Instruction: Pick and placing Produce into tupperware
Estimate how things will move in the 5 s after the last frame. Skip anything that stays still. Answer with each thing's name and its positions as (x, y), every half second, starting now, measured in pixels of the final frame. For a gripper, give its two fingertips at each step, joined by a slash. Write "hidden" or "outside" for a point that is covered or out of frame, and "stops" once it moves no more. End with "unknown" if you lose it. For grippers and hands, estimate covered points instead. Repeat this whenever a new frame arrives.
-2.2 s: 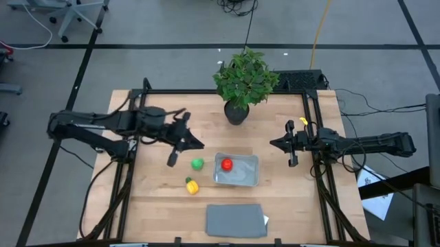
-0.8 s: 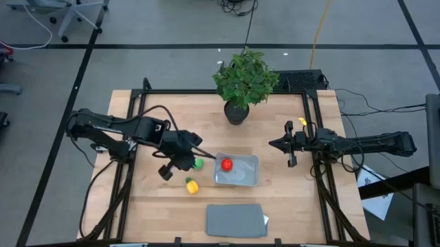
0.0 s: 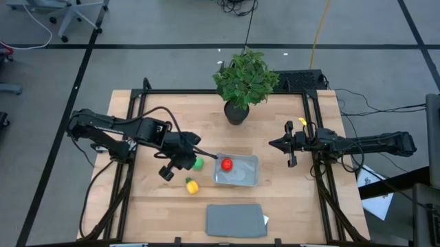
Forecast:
robot's left gripper: (194, 165)/(192, 167) (199, 165)/(190, 176) (206, 171)/(194, 184) (203, 178)/(190, 189) (198, 182)/(188, 192) (199, 184)/(189, 194) stops

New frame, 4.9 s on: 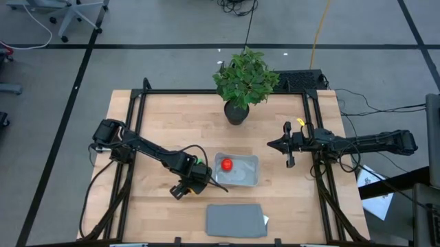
yellow toy bell pepper: (192, 186) (192, 185) hidden (193, 166) (205, 157) (219, 156) (230, 154) (237, 160) (243, 165) (247, 167) (247, 169)
robot's left gripper: (198, 186)/(191, 192) (198, 184)/(192, 191) (200, 175)/(193, 183) (199, 161)/(194, 170) (209, 149)/(205, 160) (224, 155)/(220, 165) (235, 148)/(231, 158) (247, 155)/(242, 164) (250, 164)/(244, 172) (253, 167)/(247, 175) (253, 167)/(247, 175)

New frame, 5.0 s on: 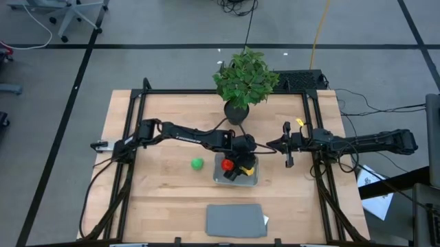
robot's left gripper: (253, 167)/(247, 175) (251, 169)/(244, 176) (250, 170)/(242, 175) (249, 170)/(241, 175) (249, 171)/(240, 175) (250, 170)/(241, 175) (251, 169)/(240, 175) (251, 165)/(240, 172) (251, 161)/(243, 168) (247, 164)/(246, 164) (246, 163)/(246, 164)

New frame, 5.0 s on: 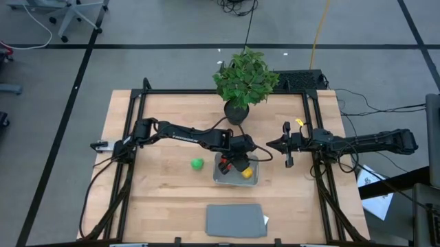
robot's left gripper: (246, 163)/(246, 164) (240, 150)/(240, 150) (228, 136)/(228, 136) (216, 128)/(216, 128) (205, 124)/(205, 124) (191, 126)/(191, 126) (183, 132)/(183, 132) (177, 135)/(177, 135) (178, 132)/(178, 132) (175, 132)/(175, 132) (179, 133)/(179, 133)

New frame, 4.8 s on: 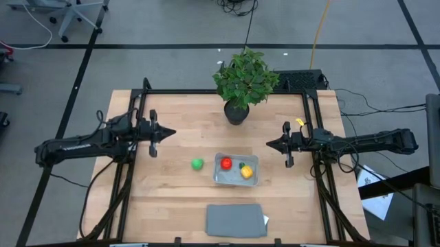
robot's left gripper: (176, 132)/(176, 132) (184, 132)/(184, 132) (187, 127)/(187, 127) (191, 120)/(191, 120) (196, 122)/(196, 122) (192, 130)/(192, 130) (190, 130)/(190, 135) (188, 128)/(190, 143) (188, 133)/(193, 150) (193, 140)/(197, 157) (191, 147)/(197, 162)

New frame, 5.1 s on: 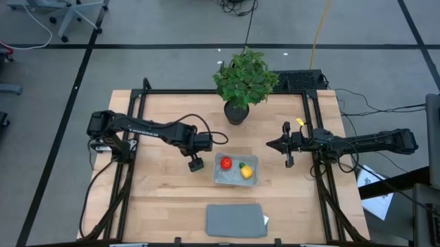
round green toy produce: (197, 164) (197, 164) (197, 164) (197, 164) (197, 164) (197, 164) hidden hidden hidden hidden (193, 140)
robot's left gripper: (192, 148)/(198, 163) (194, 151)/(200, 165) (196, 152)/(202, 167) (197, 156)/(202, 171) (196, 156)/(201, 171) (197, 158)/(201, 169) (198, 159)/(200, 168) (196, 159)/(199, 168) (196, 152)/(198, 161) (197, 142)/(199, 152) (192, 137)/(195, 147)

